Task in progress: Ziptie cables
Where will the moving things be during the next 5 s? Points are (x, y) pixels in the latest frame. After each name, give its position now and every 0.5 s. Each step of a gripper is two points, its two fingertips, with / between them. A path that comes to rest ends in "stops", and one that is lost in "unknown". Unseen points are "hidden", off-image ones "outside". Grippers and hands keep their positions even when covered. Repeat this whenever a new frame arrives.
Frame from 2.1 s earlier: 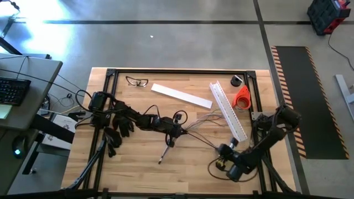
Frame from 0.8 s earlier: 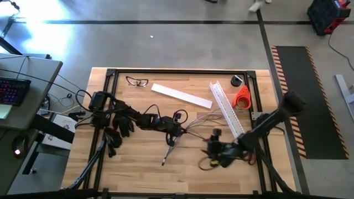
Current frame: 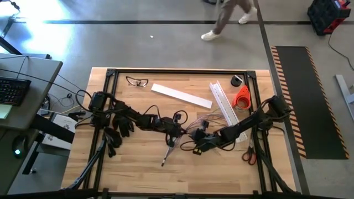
bundle of coloured wires: (189, 130) (189, 131) (189, 131) (189, 131) (188, 132) (188, 131) (188, 131) (188, 132) (189, 137) (191, 142) (191, 143)
black zip tie: (202, 139) (202, 140) (202, 140) (201, 141) (200, 142) (199, 141) (199, 142) (199, 144) (197, 155) (196, 166) (196, 169)
robot's left gripper: (187, 132)/(187, 133) (187, 132)/(187, 133) (187, 132)/(187, 133) (187, 133)/(187, 133) (185, 132)/(185, 133) (183, 128)/(183, 132) (176, 137)/(177, 142) (180, 131)/(182, 135) (185, 140)/(185, 140) (186, 145)/(186, 148) (188, 137)/(188, 141)
robot's right gripper: (189, 135)/(189, 134) (189, 135)/(189, 134) (188, 136)/(189, 133) (189, 136)/(189, 135) (204, 145)/(204, 145) (203, 144)/(204, 141) (202, 140)/(205, 131) (204, 143)/(206, 134) (221, 119)/(224, 115) (221, 118)/(225, 114) (222, 118)/(222, 118)

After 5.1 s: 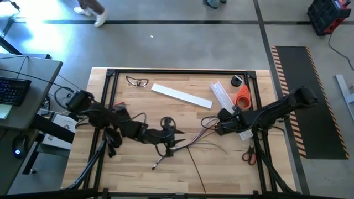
white slotted cable duct: (231, 110) (231, 111) (221, 110) (210, 109) (199, 108) (175, 118) (179, 133) (178, 135) stops
robot's left gripper: (185, 134)/(185, 139) (176, 133)/(177, 138) (175, 133)/(176, 138) (175, 133)/(176, 138) (175, 131)/(176, 136) (161, 132)/(162, 137) (155, 131)/(156, 136) (155, 134)/(156, 139) (156, 162)/(156, 162) (155, 164)/(158, 170) (156, 164)/(158, 167)
robot's right gripper: (220, 118)/(220, 118) (218, 110)/(219, 109) (222, 107)/(227, 103) (220, 108)/(221, 108) (197, 112)/(197, 112) (169, 124)/(169, 124) (174, 141)/(174, 141) (173, 142)/(173, 141) (187, 145)/(186, 139) (202, 153)/(201, 147) (206, 160)/(206, 154)

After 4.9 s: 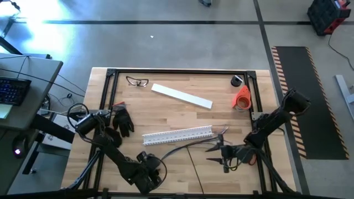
bundle of coloured wires: (190, 145) (191, 148) (191, 155) (190, 157) (189, 154) (184, 144) (182, 141) (181, 138) stops
black zip tie: (195, 169) (197, 171) (206, 175) (205, 175) (201, 170) (199, 161) (192, 161) (185, 161) (183, 160) stops
robot's left gripper: (156, 162)/(159, 167) (158, 169)/(158, 170) (160, 171)/(160, 171) (162, 170)/(162, 170) (157, 164)/(157, 165) (148, 147)/(148, 147) (142, 138)/(142, 138) (140, 137)/(139, 141) (145, 136)/(145, 142) (173, 138)/(174, 141) (178, 140)/(178, 140)
robot's right gripper: (206, 158)/(205, 152) (205, 169)/(203, 162) (197, 157)/(195, 147) (194, 160)/(192, 152) (197, 147)/(197, 147) (200, 128)/(200, 128) (196, 128)/(196, 128) (196, 130)/(196, 130) (196, 129)/(196, 129) (194, 130)/(194, 130) (195, 127)/(195, 127)

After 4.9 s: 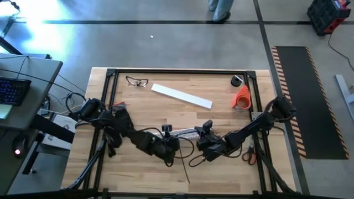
black zip tie: (183, 159) (183, 159) (182, 159) (182, 158) (182, 158) (182, 157) (183, 155) (184, 154) (183, 151) (176, 148) (178, 150)
robot's left gripper: (178, 139)/(178, 139) (179, 139)/(179, 139) (179, 137)/(179, 137) (177, 137)/(177, 137) (176, 137)/(176, 137) (179, 137)/(179, 137) (178, 135)/(178, 135) (177, 139)/(177, 139) (177, 131)/(177, 131) (175, 131)/(175, 131) (175, 130)/(175, 130)

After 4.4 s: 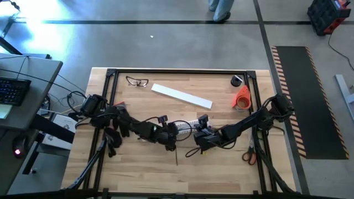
white slotted cable duct: (176, 129) (176, 129) (176, 129) (176, 129) (175, 130) (175, 131) (175, 132) (175, 131) (175, 136) stops
bundle of coloured wires: (178, 130) (178, 131) (178, 131) (178, 132) (178, 131) (178, 131) (179, 132) (178, 132) (178, 136) stops
black zip tie: (176, 148) (178, 149) (180, 151) (181, 153) (180, 152) (180, 151) (185, 152) (182, 153) (181, 155) stops
robot's left gripper: (175, 130)/(175, 130) (174, 131)/(174, 131) (178, 134)/(178, 134) (177, 136)/(177, 136) (179, 135)/(179, 135) (176, 133)/(176, 133) (175, 133)/(175, 133) (175, 133)/(175, 133) (176, 134)/(176, 134) (176, 134)/(176, 134) (177, 137)/(177, 137)
robot's right gripper: (194, 125)/(194, 125) (194, 125)/(194, 125) (194, 125)/(194, 125) (194, 125)/(194, 125) (194, 124)/(194, 124) (194, 123)/(194, 123) (195, 126)/(193, 121) (195, 130)/(192, 123) (195, 135)/(192, 127) (192, 133)/(192, 132) (195, 139)/(193, 132)

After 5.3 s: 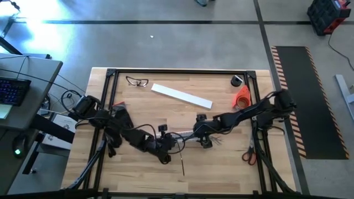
robot's left gripper: (177, 141)/(177, 141) (176, 142)/(176, 142) (176, 142)/(176, 142) (175, 141)/(175, 141) (164, 157)/(164, 157) (163, 144)/(163, 144) (170, 142)/(170, 142) (158, 125)/(158, 125) (160, 121)/(160, 121) (163, 126)/(163, 126) (164, 130)/(164, 130)
robot's right gripper: (197, 141)/(194, 127) (193, 140)/(191, 133) (193, 140)/(191, 134) (195, 139)/(192, 126) (198, 145)/(196, 134) (205, 147)/(203, 139) (202, 136)/(202, 128) (188, 103)/(190, 94) (187, 104)/(189, 92) (192, 107)/(195, 97) (195, 113)/(197, 108)

